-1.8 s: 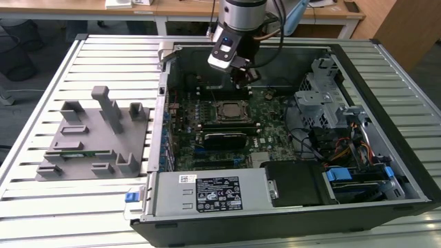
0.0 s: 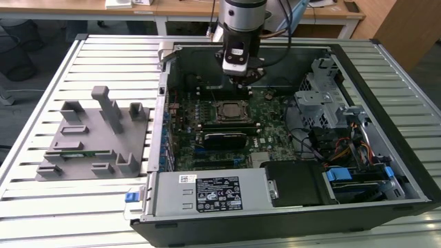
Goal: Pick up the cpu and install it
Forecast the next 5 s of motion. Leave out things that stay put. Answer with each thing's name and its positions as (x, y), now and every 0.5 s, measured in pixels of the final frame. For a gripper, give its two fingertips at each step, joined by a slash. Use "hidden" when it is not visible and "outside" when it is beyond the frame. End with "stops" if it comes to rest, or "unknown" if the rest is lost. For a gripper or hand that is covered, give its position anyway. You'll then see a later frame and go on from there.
gripper: (236, 95)/(236, 95) (236, 95)/(236, 95) (236, 95)/(236, 95) (236, 95)/(236, 95) (236, 96)/(235, 96) (235, 96)/(235, 96) (235, 97)/(235, 97) (233, 97)/(233, 97) (229, 97)/(229, 97) (229, 97)/(229, 97) (224, 97)/(224, 97)

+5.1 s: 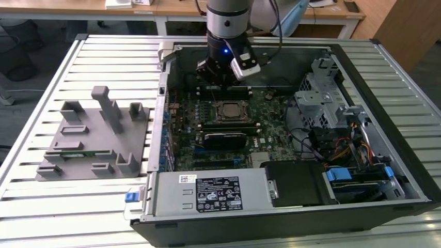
gripper: (223, 97)/(223, 97) (217, 98)/(216, 98) (212, 98)/(212, 98) (211, 97)/(210, 97) (210, 97)/(209, 97) (209, 96)/(209, 96) (207, 96)/(206, 96) (206, 95)/(206, 95) (206, 92)/(206, 92) stops

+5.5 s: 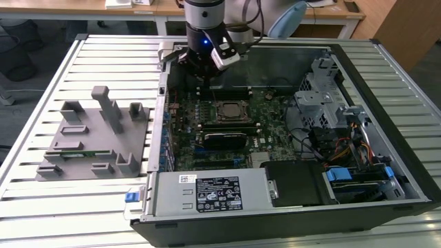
metal CPU socket lever: (213, 96) (218, 95) (223, 95) (228, 96) stops
gripper: (207, 89)/(207, 89) (214, 89)/(214, 89) (219, 89)/(219, 89) (219, 88)/(219, 88) (219, 89)/(219, 89) (220, 90)/(220, 90) (221, 91)/(221, 91) (222, 92)/(222, 92) (222, 93)/(222, 93) (224, 93)/(224, 93) (226, 94)/(226, 94)

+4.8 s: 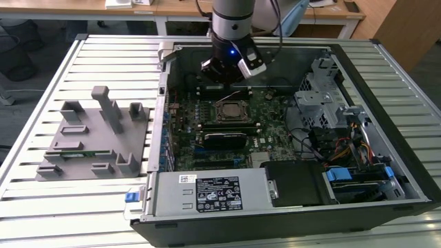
gripper: (226, 94)/(225, 94) (226, 94)/(226, 94) (227, 95)/(227, 95) (228, 95)/(227, 95) (229, 95)/(229, 95) (230, 95)/(229, 95) (231, 95)/(231, 95) (232, 95)/(232, 95) stops

